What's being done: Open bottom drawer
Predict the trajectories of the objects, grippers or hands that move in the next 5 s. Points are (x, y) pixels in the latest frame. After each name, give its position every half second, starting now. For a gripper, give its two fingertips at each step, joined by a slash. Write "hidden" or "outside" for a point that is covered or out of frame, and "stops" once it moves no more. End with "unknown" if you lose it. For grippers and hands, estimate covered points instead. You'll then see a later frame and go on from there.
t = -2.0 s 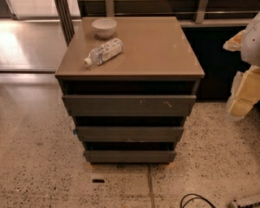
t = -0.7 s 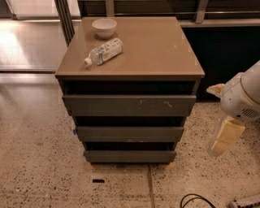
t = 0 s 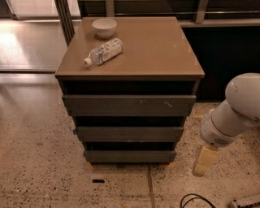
robot gripper: (194, 117)/(197, 174) (194, 117)/(196, 174) (190, 122)/(191, 175) (182, 128)/(184, 176) (173, 136)/(177, 179) (168, 142)/(172, 184) (160, 149)/(165, 188) (157, 153)/(159, 191) (156, 154)/(157, 192) (156, 155)/(157, 192) (153, 155)/(155, 189)

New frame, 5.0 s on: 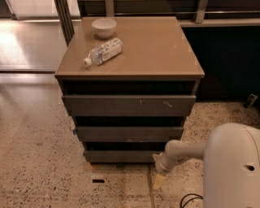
robot gripper: (153, 155)/(155, 189) (153, 153)/(155, 187) (156, 149)/(156, 180) (155, 149)/(156, 180) (154, 149)/(154, 180) (152, 149)/(152, 180) (151, 149)/(152, 179) (151, 148)/(151, 179) (151, 148)/(151, 178) (149, 148)/(150, 177) (148, 148)/(150, 178)

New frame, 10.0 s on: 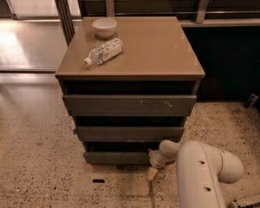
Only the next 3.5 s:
dark grey drawer: (130, 152) (130, 154) (130, 155) (130, 157) (130, 160) (130, 163) (130, 165) (130, 173)
robot gripper: (148, 149)/(149, 180) (149, 151)/(150, 181) (149, 154)/(151, 183) (149, 157)/(151, 187) (149, 162)/(152, 193) (147, 168)/(151, 199) (147, 171)/(152, 205) (149, 185)/(155, 206)

